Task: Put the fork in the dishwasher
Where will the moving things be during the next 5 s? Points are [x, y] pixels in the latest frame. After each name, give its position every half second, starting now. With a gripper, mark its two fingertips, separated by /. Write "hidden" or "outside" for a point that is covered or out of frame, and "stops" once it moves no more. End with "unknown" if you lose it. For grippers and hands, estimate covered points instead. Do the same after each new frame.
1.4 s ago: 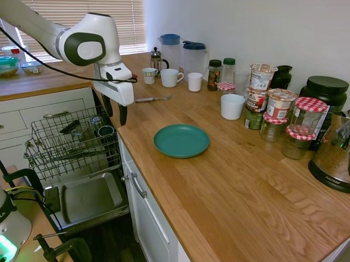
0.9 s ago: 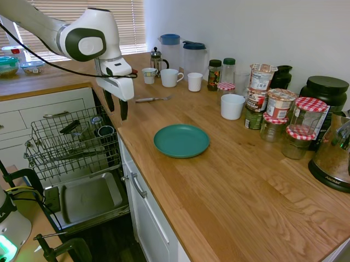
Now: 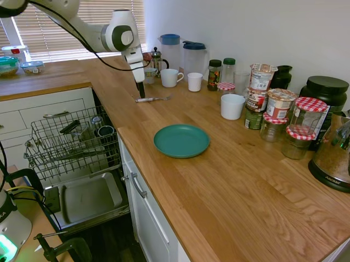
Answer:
silver fork: [153, 99] [153, 99] [153, 99] [153, 99] [153, 99] [153, 99] [154, 99] [138, 81] [101, 78] [78, 100] [68, 113]
gripper: [143, 97]/[140, 90] [153, 97]/[151, 90] [156, 100]/[154, 95] [156, 101]/[154, 95] [155, 101]/[154, 97] [155, 99]/[155, 97] [157, 97]/[157, 97] [144, 80]/[144, 80] [104, 77]/[104, 77] [81, 100]/[80, 99] [68, 110]/[68, 110]

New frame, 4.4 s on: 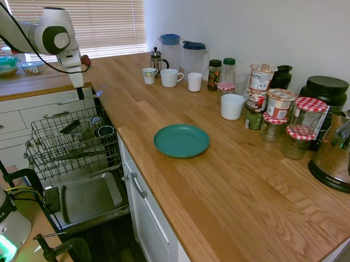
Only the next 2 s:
silver fork: [81, 98] [68, 109] [70, 129] [71, 148] [71, 152]
gripper: [83, 97]/[82, 97] [70, 107]/[69, 107] [71, 130]/[71, 129] [71, 147]/[71, 146] [71, 148]/[71, 148]

